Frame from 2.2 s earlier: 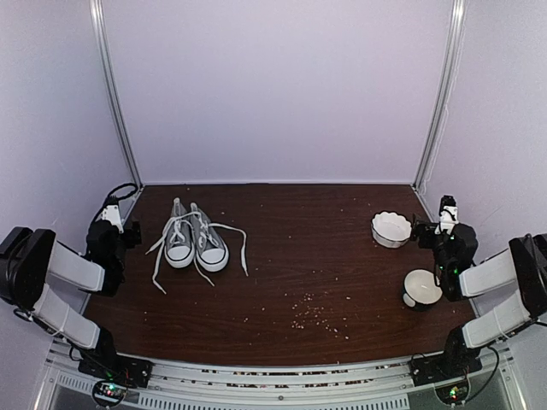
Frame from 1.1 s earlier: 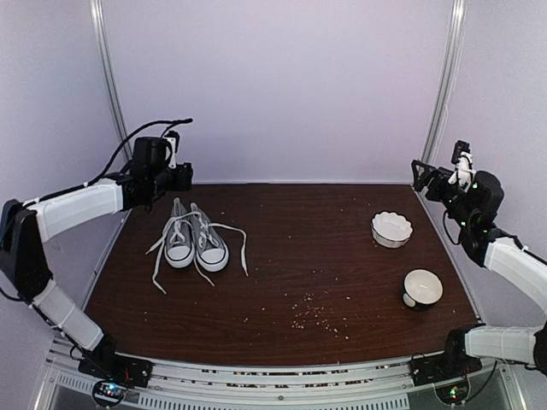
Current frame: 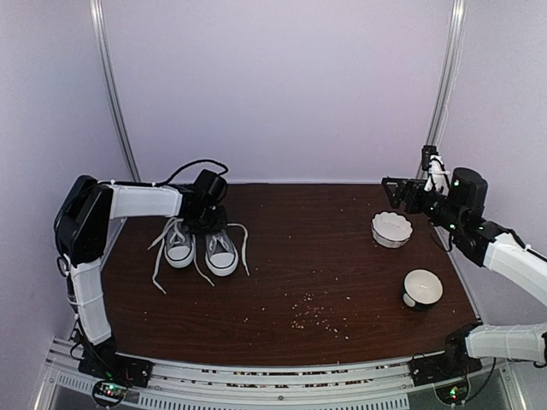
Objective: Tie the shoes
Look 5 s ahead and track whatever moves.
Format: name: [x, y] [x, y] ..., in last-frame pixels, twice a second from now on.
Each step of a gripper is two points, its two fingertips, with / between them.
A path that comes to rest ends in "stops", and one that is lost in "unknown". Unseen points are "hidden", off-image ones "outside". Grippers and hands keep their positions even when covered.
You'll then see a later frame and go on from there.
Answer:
grey sneaker with white laces: [217, 244] [240, 238] [251, 226] [235, 208] [235, 209] [249, 233] [309, 273] [306, 281] stops
robot's left gripper: [218, 228]/[219, 228] [270, 237]/[271, 237] [247, 201]/[248, 201] [231, 182]/[233, 182] [229, 182]/[231, 182] [248, 218]/[249, 217] [303, 249]/[305, 248] [297, 242]/[320, 256] [226, 250]/[239, 271] [240, 252]/[245, 276] [251, 269]/[251, 269]
robot's right gripper: [382, 181]/[408, 181] [375, 204]/[398, 203] [295, 262]/[318, 249] [244, 227]/[266, 218] [252, 230]/[253, 229] [313, 238]/[313, 238] [361, 248]/[361, 248] [369, 247]/[369, 247] [345, 259]/[345, 259] [329, 267]/[329, 267] [322, 263]/[322, 263]

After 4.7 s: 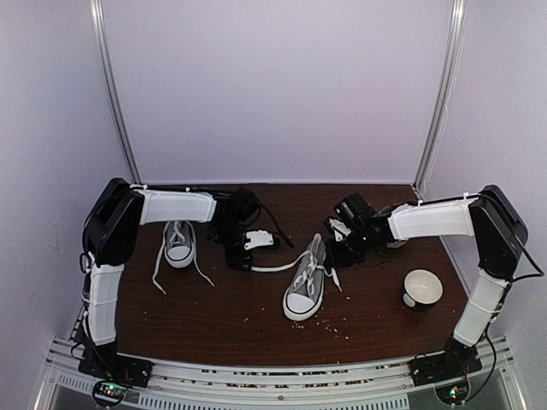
robot's left gripper: [246, 260]/[248, 271] [267, 278]/[267, 278] [288, 289]/[288, 289] [257, 238]/[257, 238] [245, 248]/[245, 248] [258, 262]/[258, 262] [263, 261]/[263, 261] [269, 251]/[269, 251] [269, 237]/[269, 237] [269, 235]/[269, 235] [270, 227]/[280, 247]
robot's right gripper: [326, 264]/[326, 264] [319, 263]/[319, 263] [316, 266]/[316, 266] [348, 252]/[348, 252] [348, 253]/[348, 253] [291, 230]/[291, 230] [265, 238]/[277, 240] [302, 253]/[319, 240] [283, 252]/[293, 236] [280, 238]/[285, 231] [292, 229]/[292, 229]

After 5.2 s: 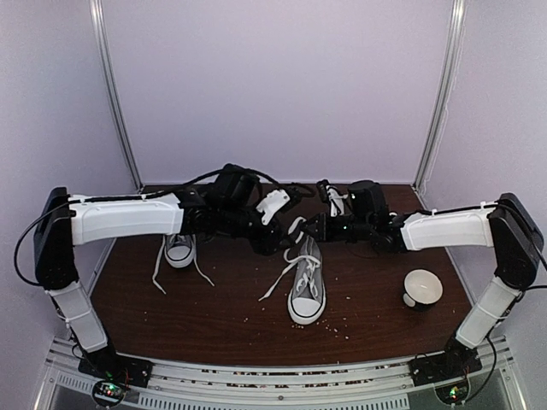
robot's left gripper: [284, 230]/[293, 245] [290, 249]/[299, 256] [298, 253]/[306, 261] [296, 264]/[299, 267] [291, 263]/[291, 263] [301, 248]/[301, 248] [302, 249]/[302, 249] [302, 249]/[302, 249] [301, 247]/[301, 247] stops
robot's right gripper: [301, 228]/[301, 228] [314, 241]/[314, 241] [318, 237]/[318, 237] [320, 235]/[320, 235] [320, 240]/[320, 240] [311, 250]/[311, 250] [304, 262]/[304, 262] [298, 254]/[298, 254] [301, 240]/[301, 240] [297, 238]/[297, 238] [296, 260]/[296, 260]

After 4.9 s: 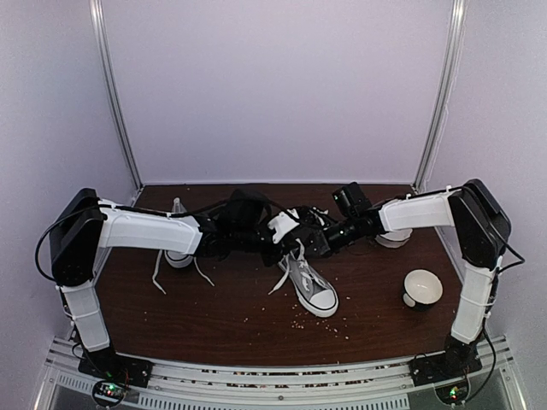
robot's left gripper: [298, 244]/[298, 244] [296, 248]/[296, 248] [299, 252]/[299, 252] [298, 257]/[298, 257] [297, 255]/[297, 255] [298, 253]/[298, 253] stops
robot's right gripper: [295, 257]/[296, 257] [300, 267]/[300, 267] [302, 270]/[304, 269] [307, 266]/[313, 263] [311, 258]/[319, 256] [311, 279]/[318, 275] [302, 266]/[308, 263] [299, 264]/[305, 262] [300, 265]/[306, 263] [301, 267]/[309, 264] [307, 269]/[307, 269]

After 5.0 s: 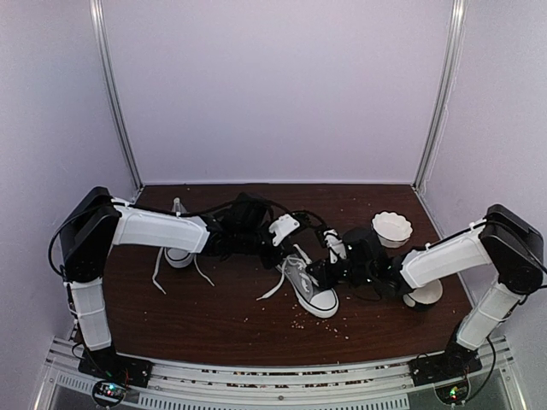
robot's left gripper: [295, 250]/[295, 250] [294, 253]/[294, 254] [293, 256]/[295, 260] [269, 263]/[278, 283] [267, 289]/[270, 296] [240, 278]/[240, 278] [275, 279]/[275, 279] [263, 281]/[263, 281] [221, 268]/[221, 268] [208, 262]/[208, 262] [212, 260]/[212, 260]
robot's right gripper: [307, 269]/[308, 269] [306, 278]/[306, 278] [318, 275]/[318, 275] [330, 274]/[331, 274] [337, 273]/[337, 273] [354, 273]/[354, 273] [324, 294]/[324, 294] [329, 296]/[329, 296] [356, 292]/[356, 292] [363, 289]/[363, 289] [359, 285]/[359, 285]

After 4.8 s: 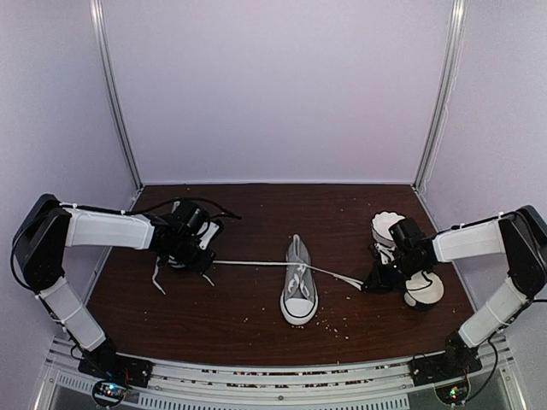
robot's left gripper: [208, 263]/[208, 263] [235, 249]/[235, 249] [256, 230]/[256, 230] [261, 219]/[261, 219] [259, 217]/[259, 217] [249, 230]/[249, 230] [263, 276]/[268, 288] [280, 251]/[296, 266] [283, 282]/[298, 303] [293, 284]/[309, 312] [278, 254]/[295, 265]
robot's right gripper: [363, 289]/[363, 289] [343, 283]/[343, 283] [320, 254]/[329, 245] [284, 254]/[290, 245] [287, 251]/[290, 247] [293, 247]/[293, 247] [298, 251]/[298, 251] stops

